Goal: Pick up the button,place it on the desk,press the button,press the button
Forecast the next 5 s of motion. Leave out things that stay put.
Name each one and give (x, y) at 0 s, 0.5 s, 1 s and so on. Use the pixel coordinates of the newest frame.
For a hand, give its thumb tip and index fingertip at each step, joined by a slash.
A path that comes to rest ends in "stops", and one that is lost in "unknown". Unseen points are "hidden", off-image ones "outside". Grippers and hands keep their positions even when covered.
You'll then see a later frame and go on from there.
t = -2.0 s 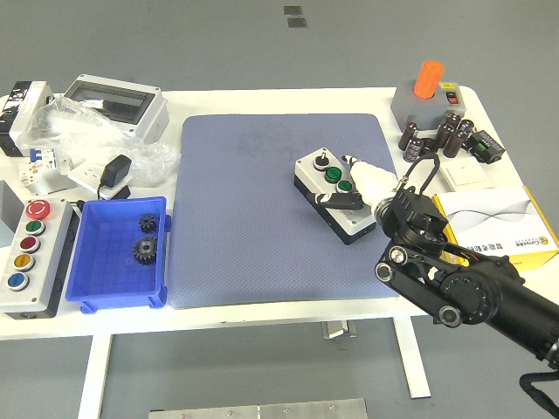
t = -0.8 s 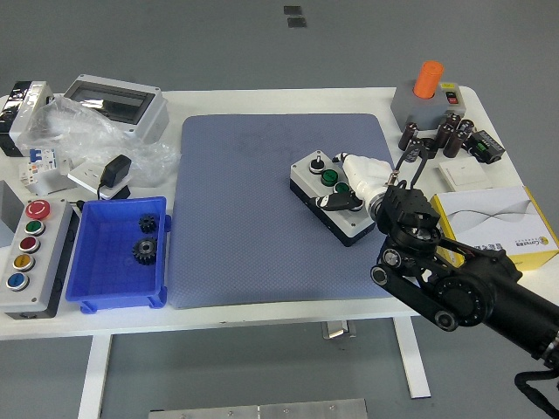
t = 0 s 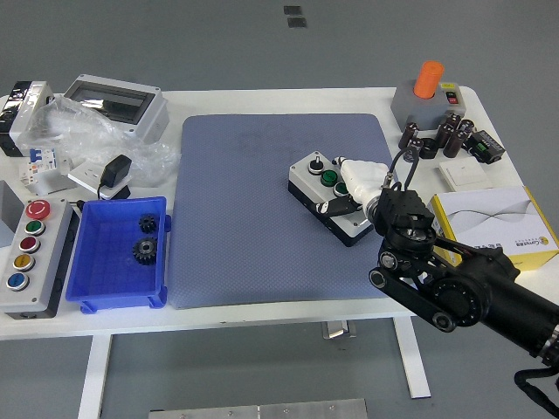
grey four-button control box: (333, 198) (332, 199) (314, 210) (253, 227) (268, 208) (275, 215) (273, 225) stops
white and black robot hand: (311, 207)/(335, 161) (313, 208)/(335, 163) (300, 223)/(311, 173) (253, 251)/(231, 194) (264, 230)/(247, 176) (270, 235)/(255, 184) (269, 246)/(252, 196) (270, 250)/(250, 200) (272, 249)/(249, 196) (280, 249)/(252, 188) (317, 238)/(294, 171)

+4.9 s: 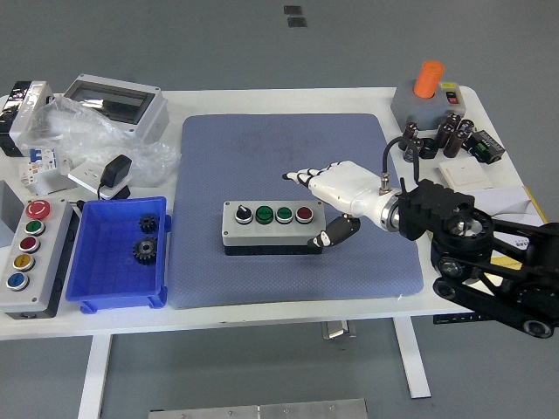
white and black robot hand: (308, 244)/(284, 176) (349, 218)/(333, 150) (351, 219)/(326, 180) (341, 234)/(313, 208) (321, 243)/(292, 216) (310, 244)/(281, 215) (311, 238)/(284, 209) (318, 234)/(291, 207) (325, 238)/(297, 211) (329, 237)/(303, 209) (329, 237)/(303, 209)

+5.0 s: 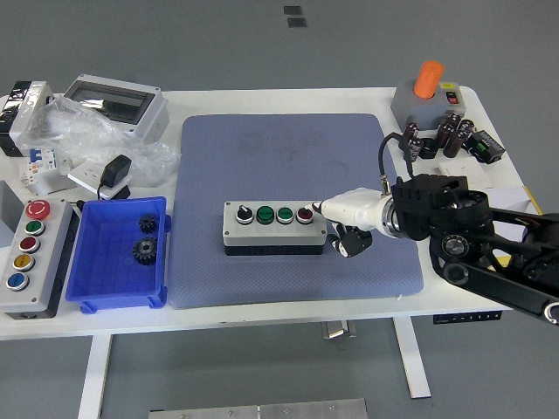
white and black robot hand: (329, 237)/(303, 209) (333, 244)/(306, 214) (316, 216)/(291, 186) (316, 128)/(307, 89) (409, 72)/(390, 40) (415, 75)/(392, 42) (313, 109)/(312, 86) (303, 93)/(319, 93) (314, 105)/(344, 109) (368, 104)/(349, 81) (406, 89)/(384, 55)

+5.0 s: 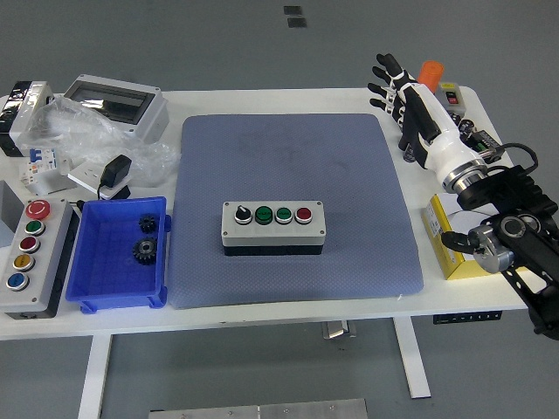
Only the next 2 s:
white and black robot hand: (406, 89)/(384, 55) (385, 107)/(355, 81) (349, 103)/(362, 76) (388, 98)/(379, 68) (411, 94)/(390, 63)

